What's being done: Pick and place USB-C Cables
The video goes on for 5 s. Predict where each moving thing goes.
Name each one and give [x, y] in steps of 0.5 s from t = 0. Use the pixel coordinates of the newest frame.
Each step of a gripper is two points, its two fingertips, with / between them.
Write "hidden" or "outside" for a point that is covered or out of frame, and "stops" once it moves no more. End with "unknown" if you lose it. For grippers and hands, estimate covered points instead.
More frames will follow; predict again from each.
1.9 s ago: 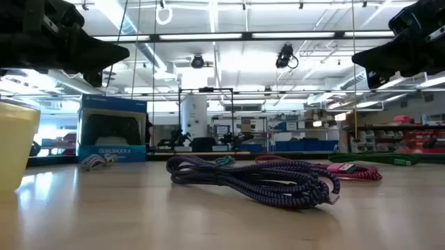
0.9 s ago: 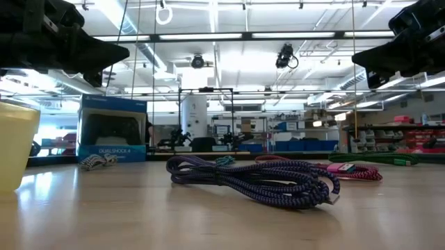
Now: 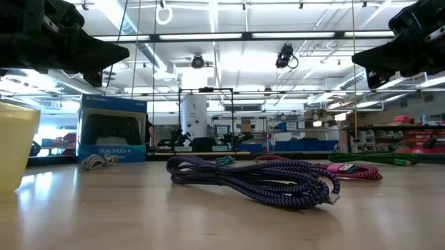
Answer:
robot's left gripper: [129, 54]/[128, 52] [129, 54]/[128, 52] [129, 54]/[128, 52] [129, 54]/[128, 52] outside outside outside outside outside [131, 23]/[143, 7] [137, 33]/[150, 19]
robot's right gripper: [352, 60]/[352, 60] [352, 60]/[352, 60] [352, 60]/[352, 60] [352, 60]/[352, 60] [351, 54]/[351, 54] outside outside outside outside [194, 26]/[194, 27] [291, 107]/[300, 108]

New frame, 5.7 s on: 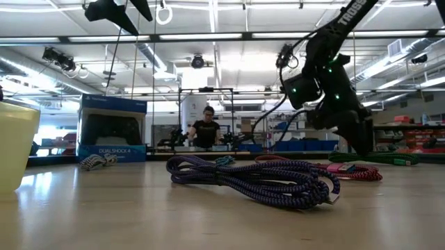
green braided cable: [373, 159] [326, 119] [279, 79] hidden hidden hidden hidden hidden hidden hidden hidden
robot's left gripper: [137, 35]/[151, 20] [137, 35]/[151, 20] [139, 33]/[151, 17] outside outside outside outside outside outside outside outside
robot's right gripper: [364, 157]/[372, 152] [363, 164]/[367, 163] [311, 132]/[312, 133] outside outside outside outside [235, 6]/[240, 23] [239, 18]/[244, 33] [245, 22]/[249, 36] [245, 21]/[249, 36]

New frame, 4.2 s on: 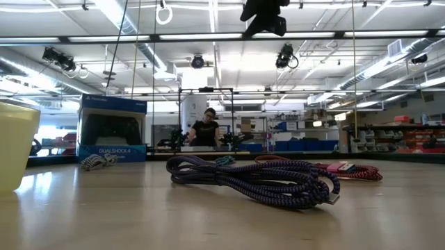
pink-red braided cable: [321, 169] [321, 169] [321, 169] [321, 169] [321, 169] [321, 169] [306, 169] [276, 101] [250, 31] [235, 1] [228, 0]
robot's right gripper: [242, 20]/[246, 35] [245, 22]/[249, 36] [246, 22]/[250, 36] [279, 75]/[286, 85] [297, 111]/[305, 124] [286, 125]/[297, 135] [289, 175]/[303, 181] [284, 166]/[285, 167] outside outside outside

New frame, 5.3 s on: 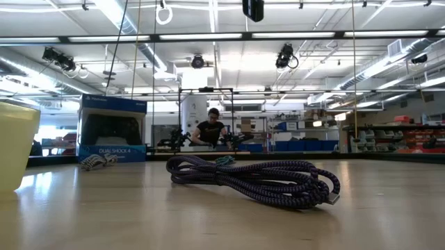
robot's right gripper: outside outside outside/[238, 9] outside/[249, 20] [252, 5]/[255, 26] [255, 9]/[259, 29] [263, 77]/[271, 90] [220, 99]/[230, 109] [193, 106]/[202, 116] [210, 133]/[221, 140] [229, 143]/[240, 148]

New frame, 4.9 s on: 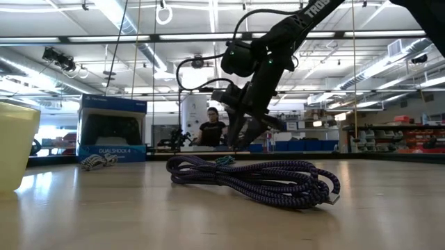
teal braided cable: [218, 162] [215, 163] [211, 163] [207, 163] [204, 163] [205, 154] [216, 98] [224, 15] hidden hidden hidden
robot's right gripper: [230, 144]/[241, 148] [225, 149]/[237, 153] [212, 158]/[224, 164] [205, 160]/[216, 166] [205, 165]/[216, 170] [227, 174]/[230, 175] [230, 98]/[231, 99] [236, 5]/[237, 7] outside outside outside

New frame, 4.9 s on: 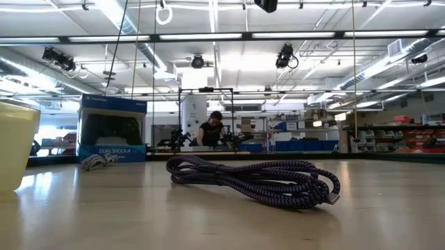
robot's left gripper: outside outside outside outside outside outside outside [111, 46]/[135, 35] [128, 83]/[148, 86] [132, 113]/[149, 114] [106, 127]/[125, 125]
robot's right gripper: outside outside outside outside outside outside outside outside outside outside/[273, 18] [269, 6]/[269, 24]

